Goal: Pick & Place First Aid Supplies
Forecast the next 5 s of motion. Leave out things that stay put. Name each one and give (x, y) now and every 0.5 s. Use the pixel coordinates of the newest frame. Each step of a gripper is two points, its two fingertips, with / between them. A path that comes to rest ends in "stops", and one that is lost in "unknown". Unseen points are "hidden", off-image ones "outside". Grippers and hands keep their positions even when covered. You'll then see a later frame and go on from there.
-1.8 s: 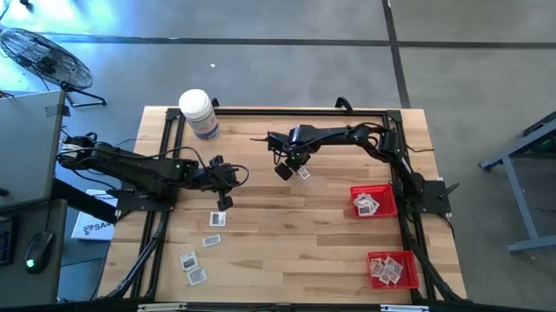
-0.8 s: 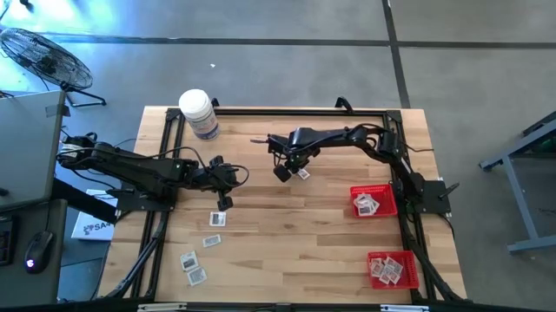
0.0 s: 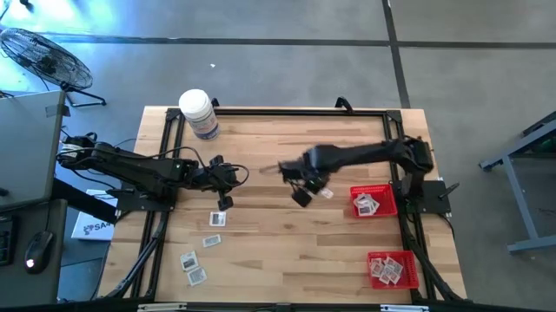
small white sachet: (325, 192) (382, 253) hidden hidden (377, 265) stops
small white sachet: hidden hidden hidden hidden hidden hidden hidden hidden hidden (236, 190) (247, 194)
robot's left gripper: (240, 183)/(240, 183) (247, 181)/(247, 181) (249, 180)/(249, 180) (249, 180)/(249, 180) (240, 184)/(240, 184) (211, 182)/(211, 182) (214, 183)/(214, 183) (231, 187)/(231, 187) (237, 189)/(237, 189) (226, 185)/(226, 185) (237, 191)/(237, 191)
robot's right gripper: (317, 186)/(317, 186) (370, 242)/(370, 242) (387, 263)/(387, 262) (375, 261)/(379, 258) (301, 212)/(301, 211) (283, 201)/(283, 201) stops

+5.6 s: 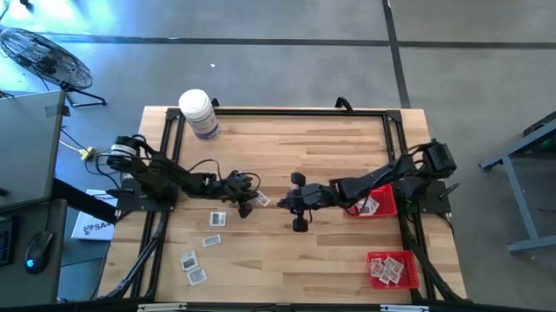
small white sachet: (261, 198) (266, 204) (270, 207) (267, 208) (265, 208) (265, 208) (267, 205) (274, 204) hidden hidden hidden
robot's left gripper: (257, 197)/(257, 197) (264, 200)/(264, 200) (250, 166)/(250, 166) (245, 168)/(245, 168) (245, 168)/(245, 168) (244, 168)/(244, 168) (244, 168)/(244, 168) (243, 168)/(243, 168) (243, 168)/(243, 168) (248, 167)/(248, 167) (249, 167)/(249, 167)
robot's right gripper: (277, 206)/(277, 205) (269, 206)/(269, 198) (268, 201)/(268, 193) (265, 203)/(265, 196) (261, 205)/(260, 198) (265, 204)/(265, 199) (266, 198)/(266, 198) (265, 195)/(265, 195) (307, 217)/(307, 217) (370, 245)/(370, 245) (387, 257)/(387, 257)

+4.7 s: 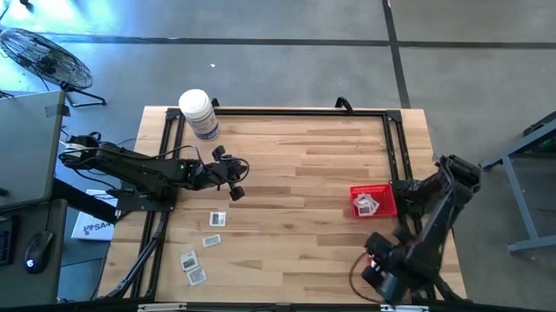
square white printed packet: (217, 218) (217, 218) (217, 218) (217, 218) (217, 218) (217, 218) (217, 218) (217, 218) (222, 215) (234, 208) (247, 200)
robot's left gripper: (248, 167)/(248, 167) (249, 167)/(249, 167) (249, 167)/(249, 167) (249, 167)/(249, 167) (234, 183)/(235, 187) (207, 208)/(211, 213) (209, 211)/(214, 214) (211, 214)/(216, 217) (213, 214)/(216, 215) (222, 209)/(223, 209) (253, 194)/(253, 194)
robot's right gripper: (378, 251)/(378, 251) (389, 252)/(389, 252) (394, 257)/(396, 256) (354, 241)/(355, 241) (291, 227)/(291, 227) (284, 211)/(284, 211) (286, 214)/(286, 213) (285, 215)/(285, 215) (285, 215)/(285, 215) (285, 218)/(285, 218) (277, 206)/(277, 201)

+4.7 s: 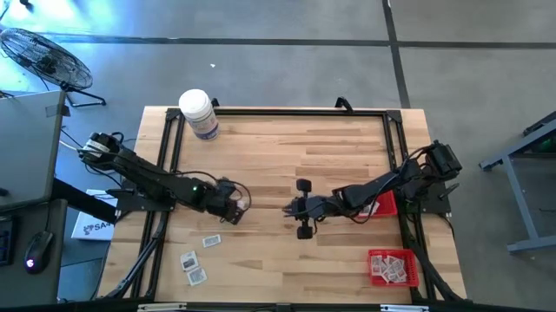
square white printed packet: (239, 205) (253, 197) (267, 190) (270, 189) (281, 192) hidden hidden hidden (365, 204) stops
robot's left gripper: (234, 202)/(234, 202) (260, 191)/(260, 191) (268, 185)/(268, 185) (269, 186)/(269, 186) (257, 175)/(261, 182) (250, 168)/(255, 176) (249, 168)/(254, 177) (249, 168)/(254, 176) (246, 197)/(247, 206) (217, 228)/(217, 237) (221, 236)/(220, 245)
robot's right gripper: (282, 211)/(282, 210) (274, 202)/(277, 195) (269, 194)/(272, 187) (271, 188)/(271, 187) (273, 190)/(273, 190) (337, 188)/(338, 188) (368, 201)/(368, 201) (363, 206)/(365, 204) (342, 177)/(344, 172) (312, 179)/(312, 173) (313, 181)/(313, 176)

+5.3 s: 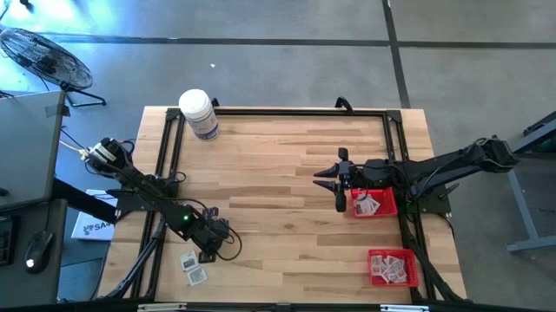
small white sachet: hidden hidden (244, 230) (265, 223) (271, 225) (273, 225) (274, 224) (279, 215) hidden hidden hidden
robot's left gripper: (221, 235)/(220, 243) (220, 231)/(220, 231) (256, 224)/(256, 224) (275, 220)/(275, 220) (279, 221)/(279, 221) (280, 218)/(280, 218) (280, 218)/(280, 218) (276, 211)/(273, 222) (268, 207)/(266, 219) stops
robot's right gripper: (313, 181)/(313, 176) (313, 181)/(313, 176) (298, 208)/(297, 202) (283, 228)/(280, 215) (275, 232)/(271, 219) (274, 233)/(271, 224) (272, 229)/(272, 228) (272, 223)/(272, 222) (322, 228)/(322, 227) (388, 258)/(388, 258) (383, 276)/(384, 276)

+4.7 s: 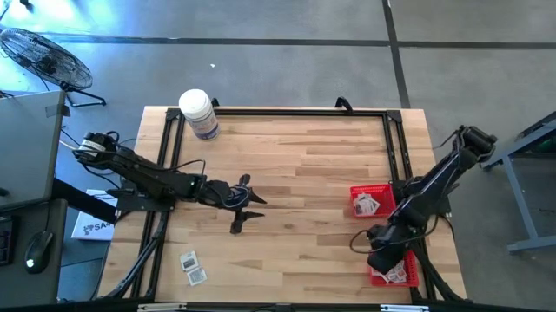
square white printed packet: (189, 261) (189, 261) (189, 261) (189, 261) (189, 261) (189, 261) (189, 261) (189, 261) (190, 260) (204, 249) (226, 230)
robot's left gripper: (267, 204)/(265, 215) (267, 203)/(265, 214) (267, 201)/(266, 212) (262, 202)/(260, 213) (238, 237)/(236, 246) (196, 254)/(201, 260) (189, 249)/(196, 255) (188, 251)/(196, 257) (188, 251)/(191, 253) (189, 250)/(189, 250) (225, 221)/(225, 221)
robot's right gripper: (392, 268)/(392, 268) (383, 274)/(384, 274) (378, 277)/(380, 276) (317, 199)/(317, 198) (297, 180)/(297, 180) (281, 177)/(281, 177) (280, 180)/(281, 176) (280, 183)/(281, 175) (280, 183)/(281, 174) (281, 175)/(283, 167) (289, 179)/(291, 171)

